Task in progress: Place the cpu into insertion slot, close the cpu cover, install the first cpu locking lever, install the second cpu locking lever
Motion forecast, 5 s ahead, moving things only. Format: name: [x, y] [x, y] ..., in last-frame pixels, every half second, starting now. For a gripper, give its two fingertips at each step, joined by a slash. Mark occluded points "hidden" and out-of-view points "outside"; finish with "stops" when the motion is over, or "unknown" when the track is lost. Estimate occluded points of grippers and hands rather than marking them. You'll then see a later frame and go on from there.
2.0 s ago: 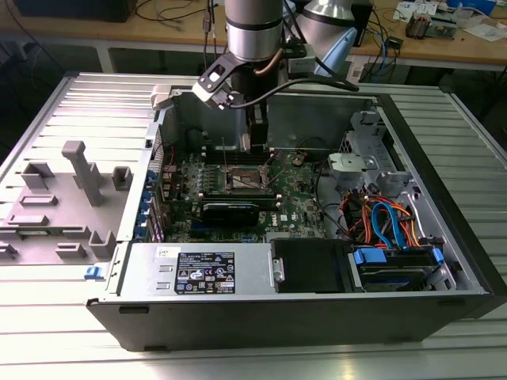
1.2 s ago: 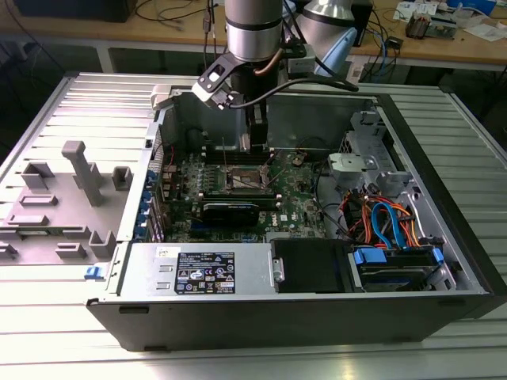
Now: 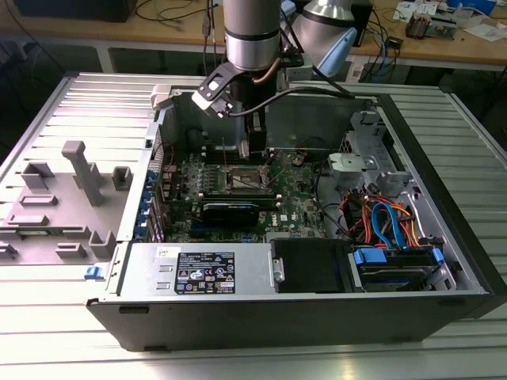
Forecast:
square silver CPU: [253, 149] [252, 153] [251, 158] [250, 164] [250, 165] [250, 165] [250, 166] [250, 167] [249, 169] stops
gripper: [254, 158]/[252, 143] [254, 161]/[252, 146] [253, 166]/[252, 150] [252, 171]/[251, 155] [251, 175]/[250, 159] [251, 176]/[250, 160] [251, 176]/[250, 160] [251, 176]/[250, 160] [251, 177]/[250, 161] [250, 180]/[249, 164] [249, 182]/[248, 166]

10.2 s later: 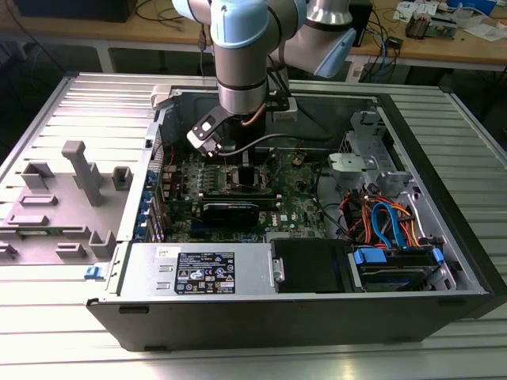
gripper: [247, 189]/[246, 171] [247, 188]/[246, 170] [246, 188]/[246, 170] [246, 188]/[246, 170] [246, 188]/[246, 171] [246, 188]/[246, 171] [246, 188]/[246, 169] [247, 185]/[246, 166] [247, 183]/[246, 164] [247, 179]/[247, 168] [247, 174]/[247, 173]

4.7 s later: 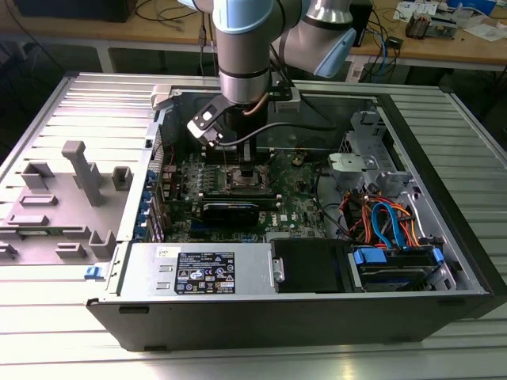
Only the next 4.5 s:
gripper: [247, 177]/[247, 170] [247, 174]/[247, 173] [248, 174]/[248, 173] [248, 174]/[248, 173] [248, 174]/[248, 173] [249, 174]/[249, 173] [248, 173]/[248, 173] [248, 171]/[248, 171] [249, 163]/[249, 163] [250, 155]/[249, 155]

